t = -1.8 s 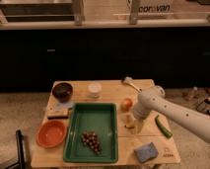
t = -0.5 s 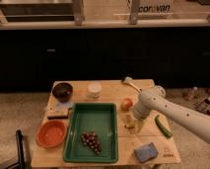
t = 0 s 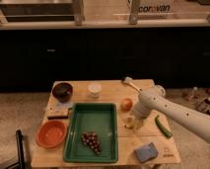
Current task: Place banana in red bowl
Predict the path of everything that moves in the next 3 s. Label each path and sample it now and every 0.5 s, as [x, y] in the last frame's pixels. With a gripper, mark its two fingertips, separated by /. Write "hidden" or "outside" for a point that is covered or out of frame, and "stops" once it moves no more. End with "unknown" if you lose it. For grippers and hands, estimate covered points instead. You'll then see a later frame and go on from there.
yellow banana: [136, 124] [137, 125] [136, 123] [134, 120] [132, 118] [130, 116] [128, 114]
robot's right gripper: [134, 127]/[130, 113] [136, 123]/[135, 120] [136, 122]/[136, 121] [131, 120]/[130, 119] [131, 117]/[131, 116] [127, 115]/[126, 113] [124, 115]/[122, 111]

